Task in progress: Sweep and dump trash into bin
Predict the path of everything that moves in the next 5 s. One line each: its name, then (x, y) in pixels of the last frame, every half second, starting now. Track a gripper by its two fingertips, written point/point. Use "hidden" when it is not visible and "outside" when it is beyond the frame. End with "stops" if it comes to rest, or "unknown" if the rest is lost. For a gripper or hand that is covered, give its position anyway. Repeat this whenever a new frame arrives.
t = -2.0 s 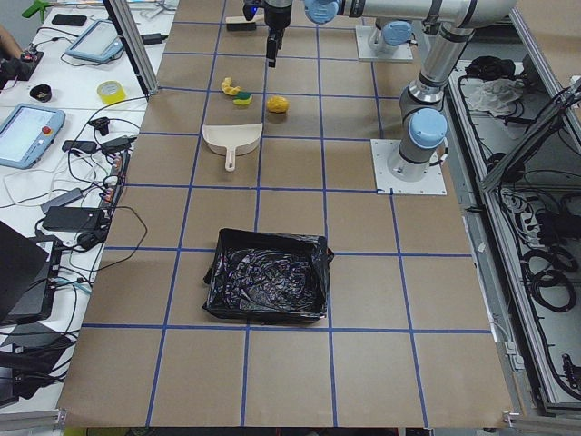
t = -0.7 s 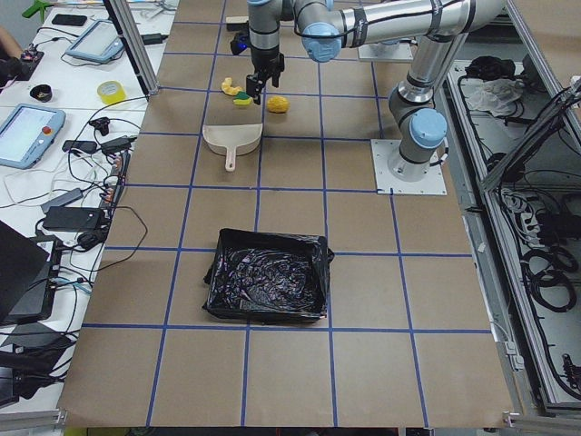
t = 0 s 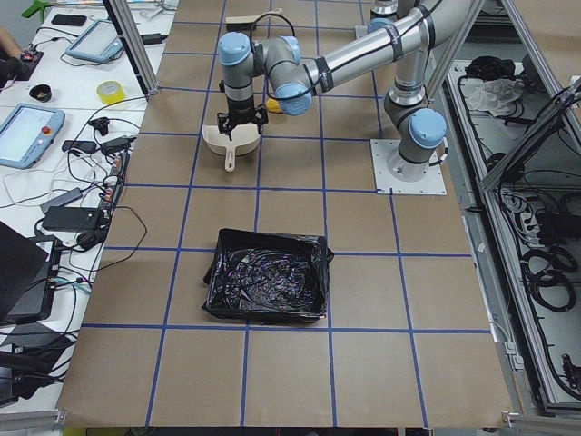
hand brush with black bristles: (248, 22) (248, 22) (248, 22) (248, 22) (248, 21) (249, 18) (246, 19) (243, 43) hidden hidden hidden
robot's left gripper: (227, 142)/(254, 138) (212, 154)/(238, 156) (212, 164)/(237, 164) (219, 166)/(243, 164) (224, 163)/(242, 161) (229, 163)/(238, 163) (229, 162)/(238, 161) (229, 157)/(238, 156) stops
robot's right gripper: outside (268, 13)/(266, 2) (270, 22)/(267, 11) (271, 23)/(268, 15) (270, 22)/(270, 19) (271, 18)/(271, 15) (268, 22)/(268, 19) (267, 43)/(268, 40) (264, 60)/(265, 56) (259, 75)/(260, 71) (260, 93)/(261, 89)

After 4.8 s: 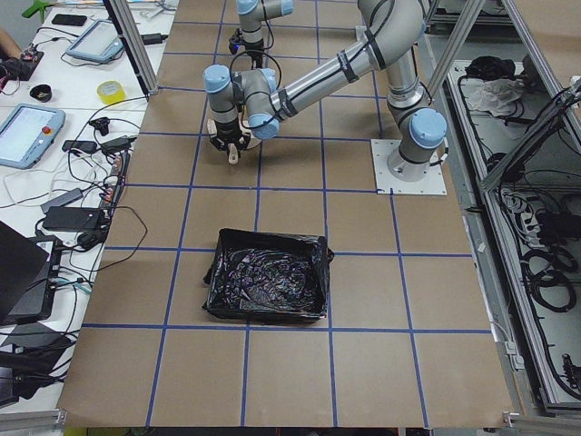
beige dustpan: (235, 134) (235, 132) (235, 131) (235, 131) (235, 131) (235, 131) (235, 131) (239, 131) (246, 131) (253, 132) (259, 130)
yellow and green sponge: hidden hidden hidden (245, 119) (245, 120) (245, 121) (245, 121) (248, 121) (254, 122) (260, 123) hidden
robot's left gripper: (231, 156)/(239, 156) (230, 154)/(239, 153) (230, 152)/(239, 152) (230, 152)/(239, 152) (230, 152)/(239, 152) (231, 152)/(240, 152) (231, 152)/(240, 152) (232, 152)/(240, 152) (234, 153)/(243, 152) (253, 152)/(261, 152) (263, 151)/(272, 150)
robot's right gripper: (260, 83)/(261, 80) (260, 103)/(261, 99) (258, 119)/(260, 115) (260, 110)/(262, 106) (275, 97)/(277, 92) (291, 88)/(294, 84) (291, 95)/(294, 91) (293, 90)/(296, 86) (302, 92)/(305, 87) (295, 106)/(297, 101) (287, 116)/(289, 112)

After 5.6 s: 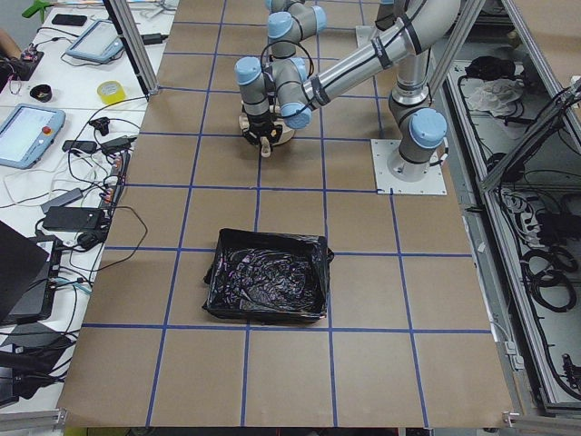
beige dustpan: (266, 128) (266, 128) (266, 128) (267, 128) (269, 128) (269, 128) (267, 130) (264, 134) (261, 138) (260, 166) (260, 208)
hand brush with black bristles: hidden hidden hidden hidden hidden hidden hidden hidden (268, 63) (258, 44) (242, 13)
robot's left gripper: (263, 151)/(272, 150) (263, 150)/(271, 149) (263, 150)/(271, 150) (263, 151)/(272, 150) (265, 151)/(274, 150) (266, 150)/(274, 149) (266, 150)/(274, 149) (267, 154)/(275, 153) (263, 164)/(272, 163) (261, 197)/(271, 195) (260, 241)/(273, 239)
robot's right gripper: (292, 119)/(294, 115) (298, 105)/(301, 101) (305, 90)/(307, 85) (320, 90)/(322, 85) (319, 100)/(321, 96) (302, 115)/(304, 111) (299, 115)/(301, 112) (306, 104)/(308, 100) (299, 80)/(301, 76) (270, 36)/(271, 32) (258, 7)/(259, 3)

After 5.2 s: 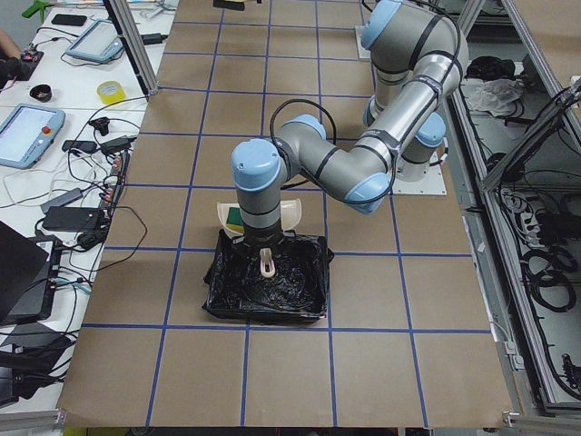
beige dustpan: (261, 223) (267, 258) (273, 292) (266, 289) (259, 286) (257, 278) (258, 267) (259, 255) (251, 201) (243, 160) (235, 148)
hand brush with black bristles: (237, 2) (240, 9) (243, 16) (244, 18) stops
yellow and green sponge: (236, 219) hidden hidden hidden (254, 272) (253, 276) (251, 283) (250, 291) stops
robot's left gripper: (260, 261)/(274, 259) (256, 308)/(271, 308) (250, 319)/(264, 322) (224, 297)/(238, 303) (218, 276)/(231, 283) (226, 259)/(238, 266) (230, 246)/(242, 253) (223, 241)/(234, 248) (217, 205)/(228, 211) (216, 164)/(227, 167) (223, 151)/(232, 151)
robot's right gripper: (260, 5)/(260, 2) (265, 12)/(266, 9) (264, 19)/(264, 16) (263, 21)/(263, 18) (263, 22)/(263, 16) (261, 15)/(262, 6) outside outside outside outside outside

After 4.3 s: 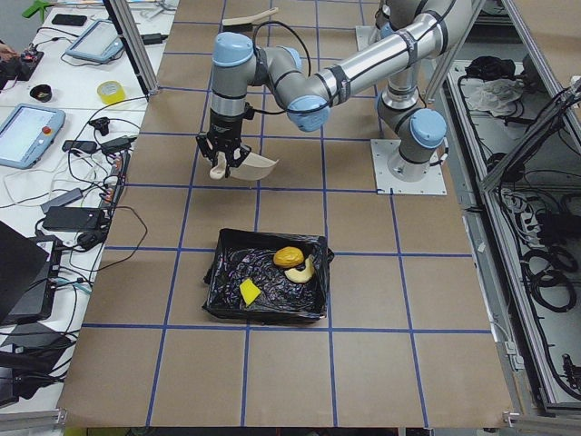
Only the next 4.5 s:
beige dustpan: (245, 164) (237, 152) (230, 140) (223, 130) stops
robot's left gripper: (216, 175)/(227, 179) (221, 154)/(231, 154) (222, 149)/(230, 148) (219, 151)/(228, 150) (214, 139)/(235, 137) (233, 91)/(256, 83) (263, 60)/(278, 45) (281, 51)/(286, 34) (281, 50)/(285, 32) (281, 54)/(285, 37)

